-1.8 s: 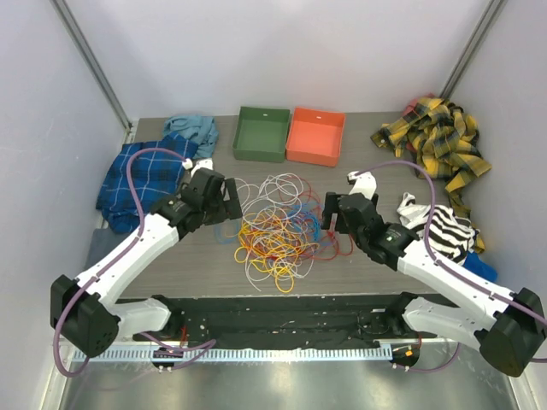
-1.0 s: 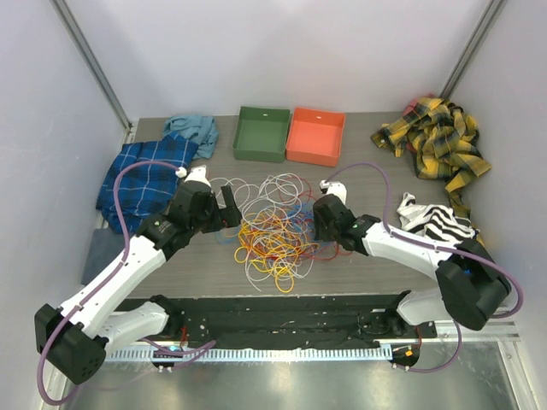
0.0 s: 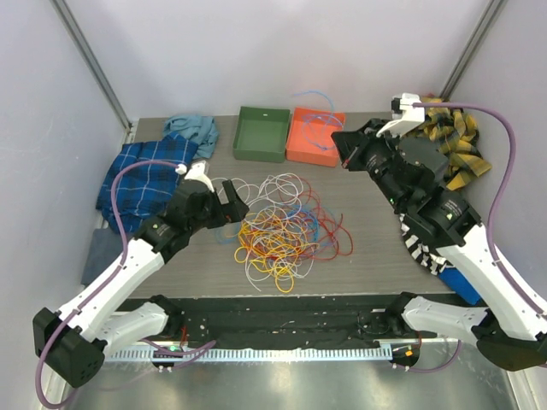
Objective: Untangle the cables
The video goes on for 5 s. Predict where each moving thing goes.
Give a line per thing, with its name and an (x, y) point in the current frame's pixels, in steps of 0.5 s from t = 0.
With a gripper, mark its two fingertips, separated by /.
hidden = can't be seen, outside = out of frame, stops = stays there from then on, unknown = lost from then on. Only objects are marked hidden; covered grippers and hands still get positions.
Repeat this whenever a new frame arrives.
short blue cable: (318, 122) (316, 132) (324, 118) (325, 113) (318, 124) (310, 136) stops
robot's left gripper: (220, 213)/(247, 207) (213, 213)/(240, 207) (202, 225)/(230, 218) (201, 227)/(230, 220) (200, 225)/(229, 219) (207, 226)/(236, 219) (211, 227)/(239, 219) (212, 228)/(240, 220) (212, 228)/(240, 220) (232, 205)/(258, 198) (228, 215)/(254, 209)
robot's right gripper: (336, 133)/(336, 133) (325, 140)/(325, 140) (331, 118)/(331, 118) (330, 114)/(331, 114) (312, 116)/(337, 124) (304, 188)/(326, 191) (320, 218)/(330, 219) (309, 213)/(317, 214) (314, 211)/(315, 211) (324, 151)/(326, 152) (309, 221)/(323, 221)

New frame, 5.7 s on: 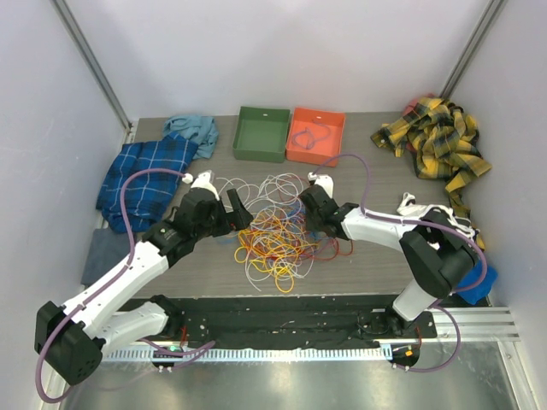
long blue cable: (299, 217) (301, 216) (295, 184) (296, 187) (297, 191) (298, 163) (294, 143) (280, 132) (276, 128) (279, 132) (274, 143)
robot's left gripper: (225, 223)/(251, 216) (225, 223)/(251, 216) (237, 203)/(263, 198) (259, 185)/(280, 188) (277, 200)/(299, 210) (287, 172)/(287, 172) (253, 56)/(254, 56) (276, 48)/(277, 48) (275, 36)/(276, 37) (290, 54)/(291, 55) (301, 62)/(302, 62)
robot's right gripper: (310, 222)/(317, 222) (315, 216)/(315, 216) (322, 153)/(322, 153) (322, 161)/(322, 161) (318, 156)/(319, 157) (331, 156)/(331, 156) (334, 146)/(334, 146) (311, 168)/(328, 167) (296, 185)/(317, 182) (286, 178)/(306, 175) (271, 194)/(292, 191)

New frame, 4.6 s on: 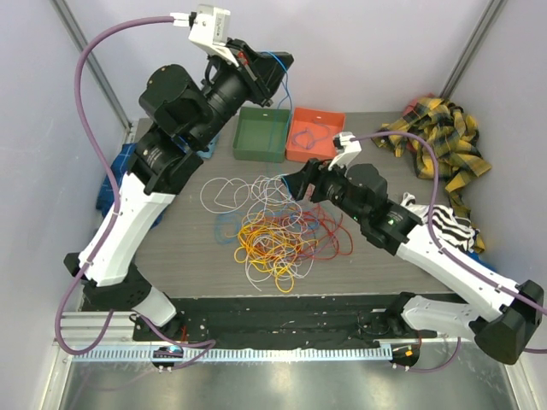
long blue cable: (279, 133) (274, 144) (278, 154) (280, 149) (318, 122) (316, 108) (311, 114) (313, 126) (315, 133) (319, 136) (319, 136)
robot's left gripper: (292, 56)/(292, 56) (301, 64)/(301, 64) (276, 75)/(277, 76) (290, 74)/(290, 74) (323, 52)/(324, 52) (316, 16)/(316, 17) (305, 36)/(305, 36) (303, 67)/(306, 67) (304, 78)/(319, 78) (315, 102)/(340, 103) (263, 105)/(295, 101)
robot's right gripper: (283, 178)/(304, 174) (273, 195)/(293, 192) (301, 155)/(326, 156) (323, 163)/(347, 166) (341, 183)/(361, 186) (342, 194)/(362, 197) (337, 199)/(357, 202) (337, 202)/(357, 205) (335, 202)/(355, 205) (338, 201)/(357, 205) (345, 190)/(367, 197)

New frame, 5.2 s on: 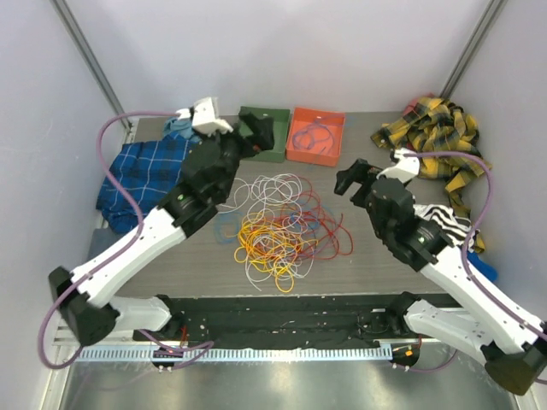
robot's left gripper: (239, 125)/(272, 118) (202, 208)/(233, 200) (200, 226)/(229, 215) (203, 231)/(231, 218) (201, 235)/(227, 221) (199, 242)/(225, 227) (190, 246)/(216, 229) (188, 248)/(214, 231) (196, 249)/(221, 233) stops
robot's right gripper: (340, 173)/(370, 183) (310, 193)/(337, 198) (284, 205)/(309, 204) (259, 200)/(280, 197) (266, 201)/(288, 198) (246, 240)/(267, 230) (242, 245)/(259, 235) (261, 221)/(281, 214) (315, 201)/(328, 203) (315, 194)/(327, 196) (315, 196)/(326, 198)

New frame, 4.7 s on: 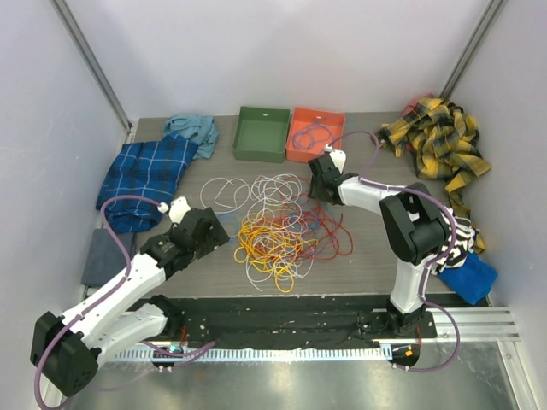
thin red cable: (306, 203) (308, 202) (325, 163) (336, 127) (326, 132) (327, 140) (325, 147) (276, 135) (278, 145) (280, 156) (273, 158)
robot's left gripper: (198, 249)/(224, 234) (200, 248)/(226, 233) (201, 245)/(226, 229) (209, 235)/(233, 220) (262, 208)/(287, 209) (294, 184)/(312, 187) (287, 130)/(287, 130) (261, 77)/(262, 77) (277, 120)/(278, 120) (275, 119)/(275, 119) (273, 114)/(274, 114)
robot's right gripper: (315, 194)/(327, 196) (321, 196)/(321, 197) (325, 100)/(326, 100) (360, 68)/(360, 68) (346, 84)/(346, 84) (354, 94)/(354, 94) (359, 120)/(359, 120) (330, 154)/(330, 154) (306, 146)/(306, 146) (287, 155)/(287, 155) (276, 155)/(277, 155)

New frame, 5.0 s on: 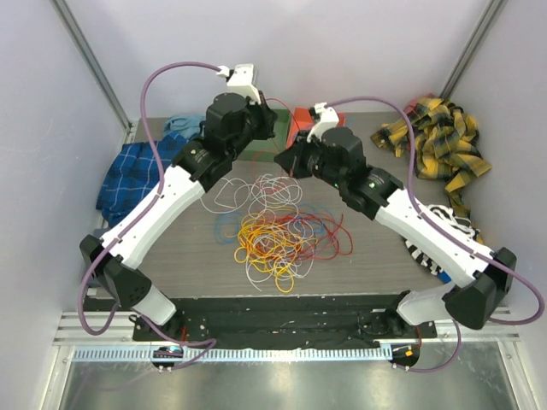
thin red cable: (273, 157) (263, 186) (266, 176) (268, 166) (269, 164) (269, 162) (268, 159) (266, 154) (264, 132) (267, 97) (268, 100)
robot's left gripper: (274, 114)/(275, 114) (257, 153)/(278, 154) (247, 173)/(272, 180) (247, 187)/(270, 195) (259, 177)/(282, 189) (241, 195)/(264, 209) (260, 198)/(286, 211) (256, 190)/(285, 197) (276, 158)/(277, 158) (267, 88)/(267, 87) (267, 101)/(268, 100)
robot's right gripper: (278, 158)/(278, 158) (278, 162)/(278, 162) (284, 153)/(284, 153) (285, 126)/(285, 126) (285, 127)/(285, 127) (286, 124)/(287, 124) (285, 121)/(285, 121) (284, 121)/(284, 121) (287, 122)/(291, 122) (295, 142)/(324, 145) (314, 169)/(343, 170)

